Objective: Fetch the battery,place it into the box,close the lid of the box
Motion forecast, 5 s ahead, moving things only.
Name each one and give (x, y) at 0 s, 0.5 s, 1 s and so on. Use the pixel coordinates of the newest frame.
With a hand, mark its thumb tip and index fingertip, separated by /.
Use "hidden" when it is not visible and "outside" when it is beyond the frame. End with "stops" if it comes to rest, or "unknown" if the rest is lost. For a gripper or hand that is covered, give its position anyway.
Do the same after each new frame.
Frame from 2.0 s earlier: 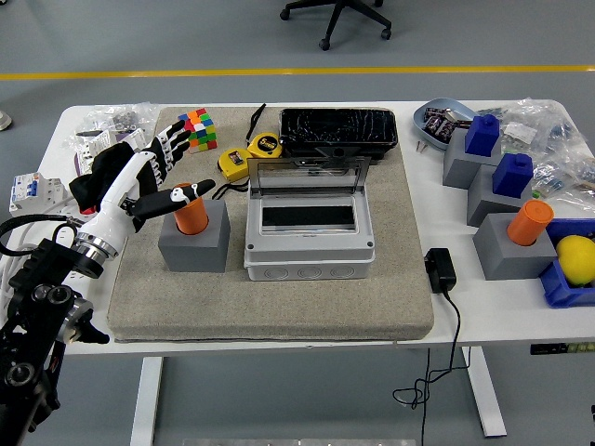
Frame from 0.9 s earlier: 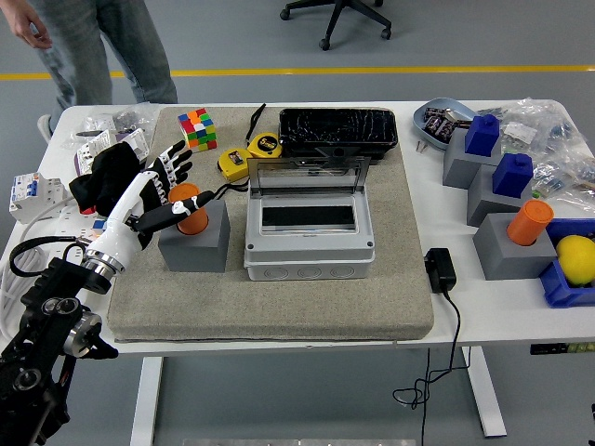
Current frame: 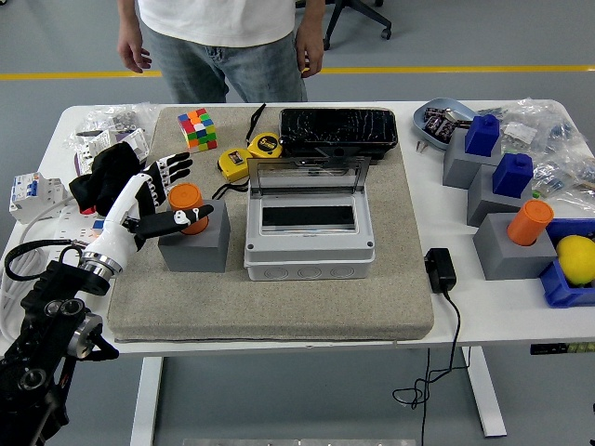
orange cylindrical battery: (189, 208) (189, 208) (189, 208) (190, 209) (191, 212) (187, 212) (179, 210) (170, 204) (181, 185) (230, 172) (292, 192)
left robot hand: (213, 208)/(190, 154) (218, 208)/(196, 157) (227, 212)/(210, 173) (232, 213)/(217, 188) (233, 214)/(216, 206) (231, 210)/(207, 208) (222, 202)/(198, 203) (213, 183)/(188, 189) (230, 164)/(202, 164) (294, 177)/(260, 156) (359, 212)/(327, 181)
human hand on the left: (145, 64)/(151, 63) (221, 45)/(220, 50) (229, 53)/(228, 59) (231, 56)/(231, 63) stops
human hand on the right: (301, 70)/(305, 76) (368, 96)/(374, 103) (377, 97)/(383, 104) (385, 76)/(388, 88) (326, 88)/(324, 99) (303, 156)/(299, 181) stops

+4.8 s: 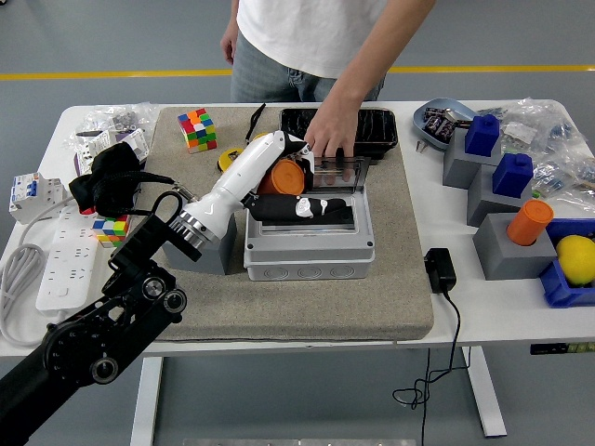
orange cylindrical battery: (279, 183) (312, 204) (301, 202) (293, 200) (292, 199) (296, 199) (299, 203) (302, 212) (295, 222) stops
left robot hand: (345, 203)/(312, 170) (380, 224)/(350, 197) (367, 217)/(336, 193) (358, 213)/(326, 191) (357, 211)/(325, 190) (360, 210)/(329, 190) (363, 213)/(332, 193) (365, 222)/(337, 201) (382, 221)/(373, 186) (397, 188)/(398, 175) (302, 64)/(312, 54)

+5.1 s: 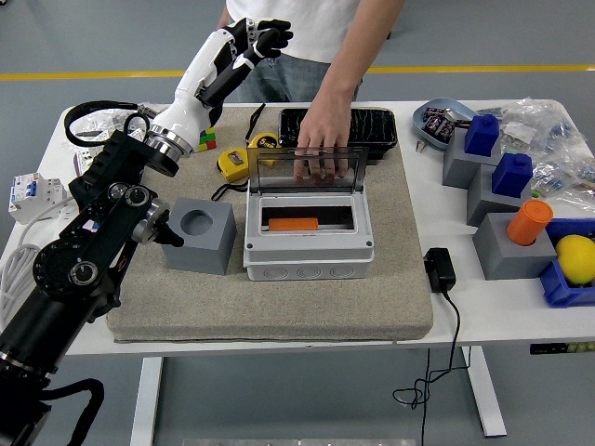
transparent hinged box lid: (308, 169) (308, 169) (308, 169) (308, 172) (310, 182) (308, 205) (308, 210) stops
left robot hand: (277, 34)/(289, 24) (340, 136)/(328, 114) (343, 176)/(325, 145) (344, 181)/(324, 154) (354, 208)/(336, 164) (367, 243)/(350, 195) (326, 147)/(326, 130) (67, 50)/(89, 45) (28, 109)/(17, 102) (8, 108)/(21, 104) (7, 99)/(42, 100)
human hand on the left: (229, 50)/(230, 58) (214, 39)/(217, 47) (207, 42)/(210, 51) (203, 44)/(205, 52) (204, 44)/(206, 52) (204, 44)/(207, 53) outside outside outside outside outside
human hand on the right: (301, 156)/(297, 181) (301, 156)/(298, 181) (301, 156)/(298, 181) (299, 156)/(298, 180) (298, 153)/(298, 178) (298, 149)/(299, 178) (295, 149)/(299, 179) (229, 104)/(253, 108) outside outside outside

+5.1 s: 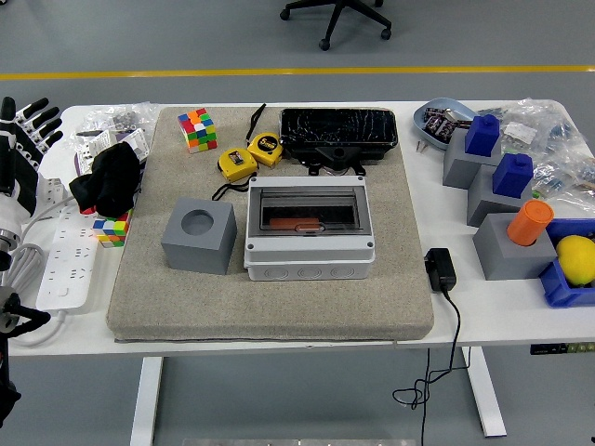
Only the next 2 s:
right robot hand: outside outside (590, 437)/(593, 402) (588, 439)/(592, 404) (578, 444)/(582, 413)

